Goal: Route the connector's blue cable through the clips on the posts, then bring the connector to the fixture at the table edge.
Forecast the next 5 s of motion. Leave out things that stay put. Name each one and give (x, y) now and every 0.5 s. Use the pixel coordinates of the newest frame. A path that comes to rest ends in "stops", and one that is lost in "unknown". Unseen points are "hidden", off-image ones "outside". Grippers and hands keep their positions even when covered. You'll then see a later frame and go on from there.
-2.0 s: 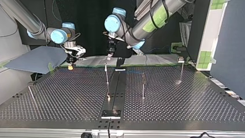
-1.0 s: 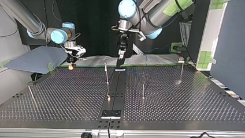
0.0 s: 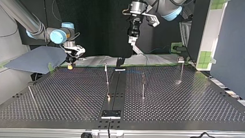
small dark connector: (71, 67) (69, 69) (66, 73) (55, 78) (38, 79) (29, 77) (29, 76) (27, 78) (30, 80) stops
thin blue cable: (131, 71) (129, 71) (127, 69) (120, 68) (113, 67) (109, 66) stops
robot's left gripper: (132, 43) (134, 37) (137, 31) (138, 31) (138, 31) (139, 32) stops
robot's right gripper: (72, 66) (72, 66) (68, 72) (55, 79) (36, 79) (31, 75) (30, 75) (26, 77) (32, 79) (33, 80) (31, 79)

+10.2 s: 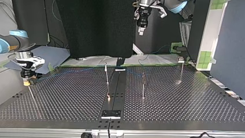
robot's left gripper: (141, 33) (141, 33) (140, 33) (140, 33) (140, 33) (141, 33) (143, 37) (145, 38) (145, 38) (147, 37) (150, 36)
robot's right gripper: (30, 82) (26, 81) (23, 77) (21, 72) (27, 71) (38, 71) (57, 72) (76, 69) (92, 61) (101, 53) (109, 45)

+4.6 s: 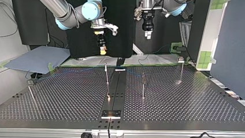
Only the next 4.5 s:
robot's right gripper: (103, 51) (109, 45) (106, 45) stops

